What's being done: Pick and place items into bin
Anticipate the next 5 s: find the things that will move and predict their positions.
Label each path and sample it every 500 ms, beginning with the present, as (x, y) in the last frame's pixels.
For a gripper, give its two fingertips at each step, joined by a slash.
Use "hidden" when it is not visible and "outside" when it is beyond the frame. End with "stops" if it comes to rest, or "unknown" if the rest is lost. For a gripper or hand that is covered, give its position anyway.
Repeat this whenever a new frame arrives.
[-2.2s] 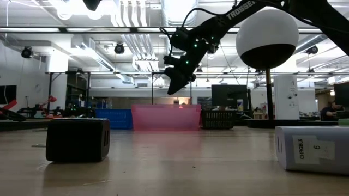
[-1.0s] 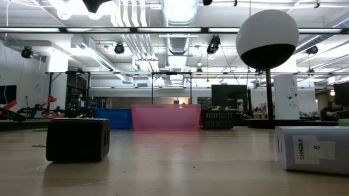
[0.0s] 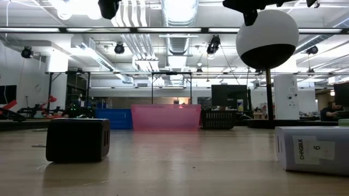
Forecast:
robot's left gripper: outside outside (153, 8)/outside (160, 6)/outside (118, 5)/outside (125, 40)/(127, 18) (106, 84)/(103, 67) (95, 92)/(89, 74) (98, 104)/(89, 81) (98, 118)/(90, 101) (116, 124)/(115, 107)
robot's right gripper: outside/(221, 4) (224, 8)/(223, 11) (228, 18)/(227, 22) (236, 32)/(235, 34) (238, 35)/(237, 38) (240, 37)/(239, 40) stops

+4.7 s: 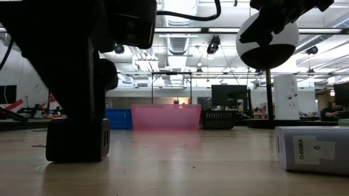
black USB wall charger: (78, 140) (78, 140) (78, 140) (79, 140) (80, 139) (101, 118) (155, 67) (143, 69) (128, 95) hidden hidden
robot's left gripper: (106, 120)/(102, 101) (114, 128)/(112, 113) (118, 128)/(118, 116) (117, 130)/(117, 120) (103, 134)/(99, 124) (113, 129)/(113, 123) (170, 62)/(176, 55) (138, 72)/(144, 70) (122, 98)/(127, 98) (119, 105)/(126, 107) (129, 98)/(139, 98)
robot's right gripper: (240, 39)/(239, 42) (240, 39)/(239, 41) (240, 39)/(239, 42) (240, 39)/(239, 42) (240, 39)/(239, 42) (240, 39)/(239, 42) (240, 39)/(239, 42) (237, 44)/(237, 46) stops

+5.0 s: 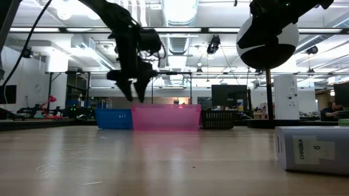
robot's left gripper: (129, 98)/(139, 98) (195, 25)/(200, 7) (199, 8)/outside outside outside outside outside outside (119, 7)/(118, 6) stops
robot's right gripper: (237, 46)/(238, 48) (239, 48)/(239, 50) (239, 48)/(239, 50) (241, 27)/(239, 33) (253, 15)/(244, 35) outside/(225, 19) outside/(205, 24) (258, 1)/(240, 40) (330, 55)/(284, 97) outside/(294, 152) outside/(300, 155)

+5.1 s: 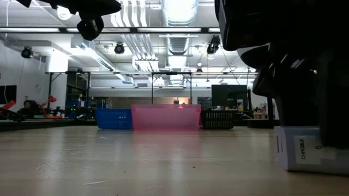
labelled lavender charger block: (316, 150) (314, 149) (310, 147) (298, 139) (196, 58) (145, 1) (146, 7) (149, 11) (151, 15) (152, 19) (153, 22)
robot's left gripper: (118, 8)/(118, 7) (118, 8)/(118, 7) (118, 8)/(118, 7) (118, 8)/(118, 7) (116, 3)/(116, 2) outside outside (132, 17)/outside (142, 22)/(145, 3) (146, 30)/(151, 14) (147, 26)/(149, 18)
robot's right gripper: (336, 151)/(297, 154) (324, 153)/(296, 155) (340, 166)/(291, 160) (308, 153)/(280, 149) (179, 55)/(182, 65) outside/(136, 1) outside/(143, 2) (145, 12)/(149, 14) (148, 20)/(151, 20) stops

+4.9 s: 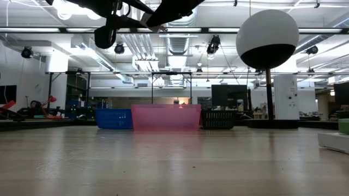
labelled lavender charger block: (153, 21) (151, 25) (143, 24) (125, 54) (113, 80) hidden hidden hidden hidden hidden hidden
robot's left gripper: (147, 26)/(149, 18) (146, 27)/(149, 19) (141, 17)/(143, 9) (114, 56)/(118, 53) (109, 87)/(115, 86) (107, 97)/(117, 97) (118, 72)/(130, 64) (127, 8)/outside (129, 26)/(130, 9) (129, 25)/(130, 8) (128, 29)/(129, 12)
robot's right gripper: (148, 22)/(151, 21) (149, 20)/(155, 21) (157, 30)/(164, 28) (187, 57)/(195, 56) (190, 59)/(197, 58) (190, 60)/(196, 58) (195, 62)/(200, 59) (208, 18)/(206, 31) outside outside outside

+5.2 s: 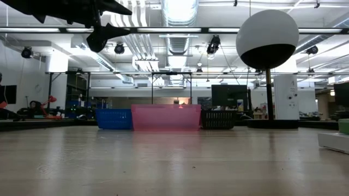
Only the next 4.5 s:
green tape roll: (345, 126) (346, 112) hidden hidden hidden hidden hidden hidden hidden hidden
flat white box: (336, 142) (336, 141) (338, 140) (339, 139) (340, 138) stops

